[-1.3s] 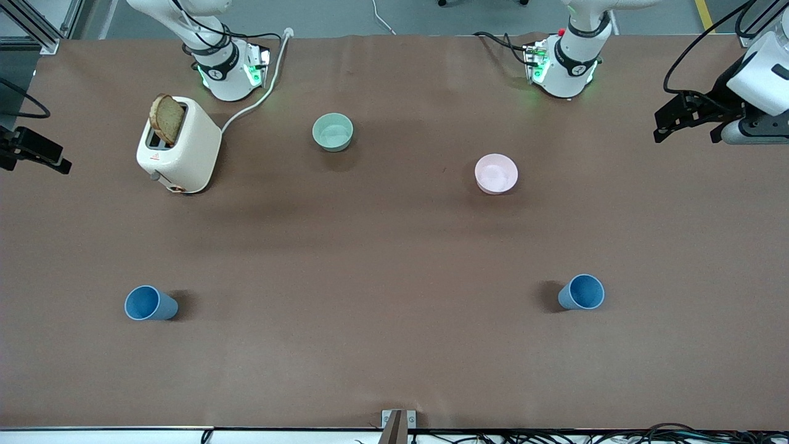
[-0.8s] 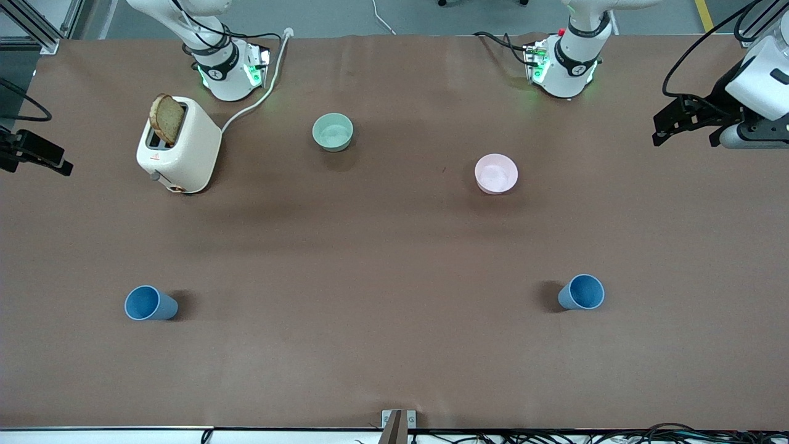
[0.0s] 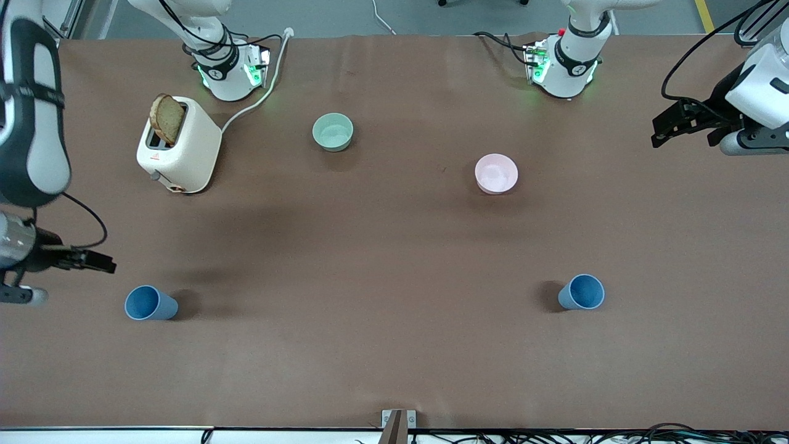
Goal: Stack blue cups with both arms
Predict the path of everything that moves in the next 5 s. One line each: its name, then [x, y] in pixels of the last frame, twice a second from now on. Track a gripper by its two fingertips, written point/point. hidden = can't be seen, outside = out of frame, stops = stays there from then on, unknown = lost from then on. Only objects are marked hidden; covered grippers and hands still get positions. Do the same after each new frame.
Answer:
blue cup: [150, 303] [150, 303] [150, 303] [146, 301] [119, 286] [95, 258] [104, 230] [182, 234] [264, 236] [342, 227] [378, 224]
blue cup: [581, 292] [581, 292] [581, 292] [580, 292] [578, 293] [556, 290] [457, 261] [398, 239] stops
robot's left gripper: [655, 143]/[707, 142] [633, 201]/[679, 199] [604, 269]/[640, 262] [585, 290]/[615, 280] [587, 290]/[600, 286] [571, 286]/[573, 286] [465, 252]/[466, 252] [398, 225]/[399, 224] [395, 236]/[407, 225] [420, 227]/[451, 203] [557, 221]/[598, 201]
robot's right gripper: [69, 264]/[110, 268] [100, 292]/[136, 295] [114, 298]/[145, 301] [128, 301]/[135, 302] [115, 298]/[116, 298] [74, 257]/[76, 257] [80, 230]/[83, 230] [159, 235]/[161, 235] [246, 236]/[248, 236] [329, 227]/[331, 228] [361, 222]/[363, 222]

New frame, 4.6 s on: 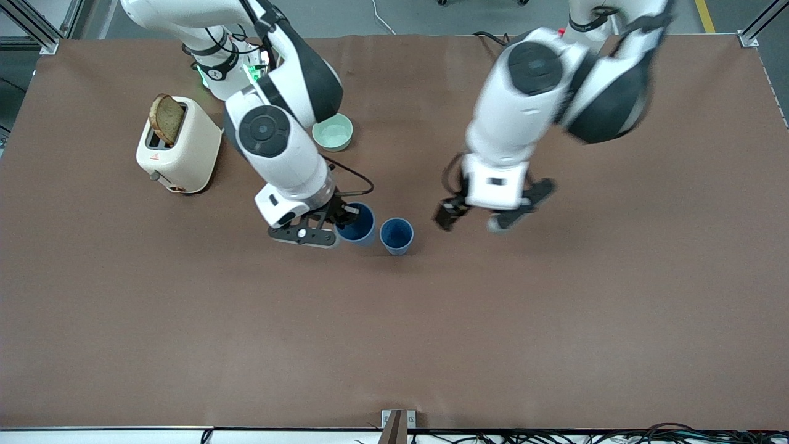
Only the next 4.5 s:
blue cup: [356, 224] [383, 224] [395, 221] [396, 222] [398, 228] [396, 233] stops
robot's left gripper: [445, 227]/[478, 203] [575, 215]/[618, 198] [653, 184]/[706, 176] [670, 148]/[724, 145] [654, 148]/[706, 149] [656, 145]/[708, 146] [667, 142]/[722, 141] [663, 144]/[717, 143] stops
robot's right gripper: [338, 225]/[340, 225] [365, 222]/[367, 223] [379, 219]/[381, 219] [380, 219]/[381, 219] [379, 220]/[383, 221] [368, 222]/[391, 224] [253, 202]/[295, 211] [91, 203]/[135, 214] [9, 190]/[59, 198] outside/[49, 177]

